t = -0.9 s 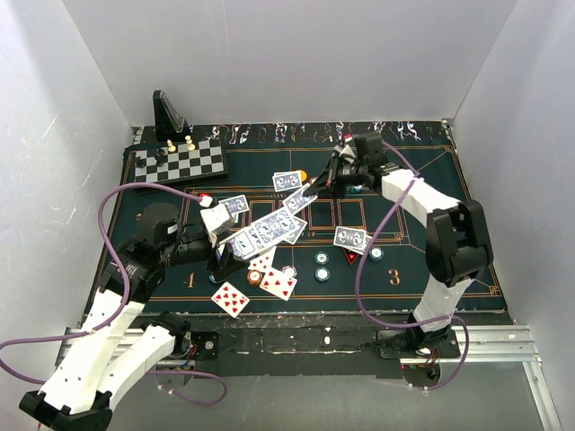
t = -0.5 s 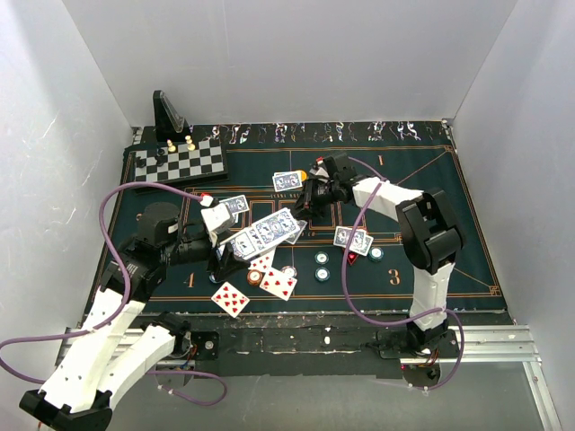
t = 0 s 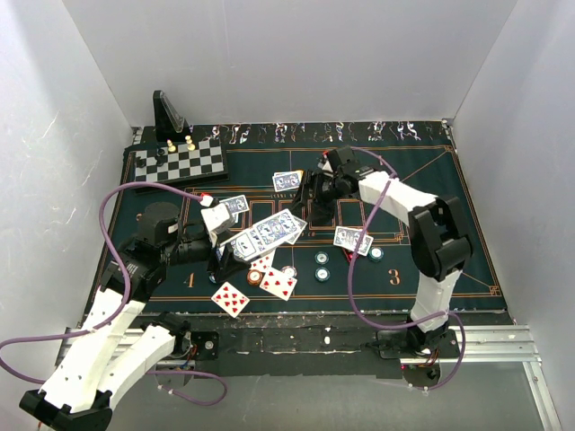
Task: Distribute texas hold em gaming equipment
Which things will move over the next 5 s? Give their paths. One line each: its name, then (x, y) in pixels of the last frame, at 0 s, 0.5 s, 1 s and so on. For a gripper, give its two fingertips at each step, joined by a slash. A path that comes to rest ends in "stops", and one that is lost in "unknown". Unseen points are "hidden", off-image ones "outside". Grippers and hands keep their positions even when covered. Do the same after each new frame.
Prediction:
deck of blue-backed playing cards: (261, 235) (261, 235) (261, 235) (261, 236) (258, 238) (256, 239) (254, 237) (249, 228) (217, 203) (201, 213) (196, 219)
robot's left gripper: (242, 242)/(251, 262) (243, 242)/(252, 262) (243, 242)/(252, 262) (243, 241)/(252, 262) (243, 241)/(252, 262) (240, 243)/(249, 263) (238, 240)/(249, 260) (232, 233)/(245, 250) (196, 217)/(213, 225) (186, 228)/(201, 236) (182, 232)/(196, 240)
robot's right gripper: (289, 210)/(306, 219) (289, 198)/(310, 202) (291, 218)/(314, 219) (289, 218)/(313, 218) (286, 222)/(310, 220) (278, 222)/(301, 219) (282, 225)/(308, 222) (301, 212)/(328, 212) (311, 220)/(337, 222) (317, 220)/(343, 224) (320, 219)/(346, 224)

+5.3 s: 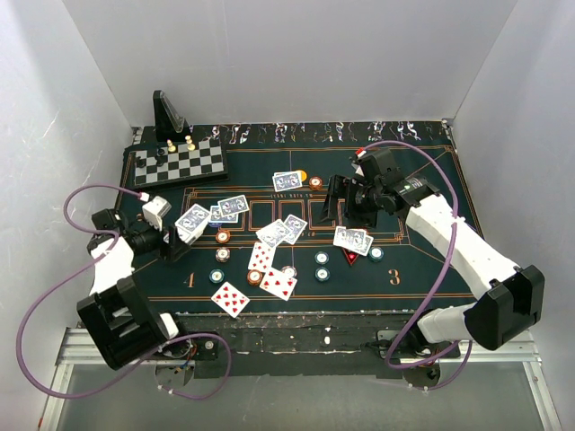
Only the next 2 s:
deck of blue-backed playing cards: (192, 223) (194, 237) (196, 251) stops
robot's left gripper: (176, 237)/(190, 246) (183, 252)/(194, 264) (178, 252)/(194, 270) (162, 221)/(180, 237) (146, 231)/(172, 234)
robot's right gripper: (320, 220)/(345, 225) (318, 219)/(344, 225) (318, 219)/(344, 225) (320, 218)/(345, 224) (331, 216)/(356, 222)

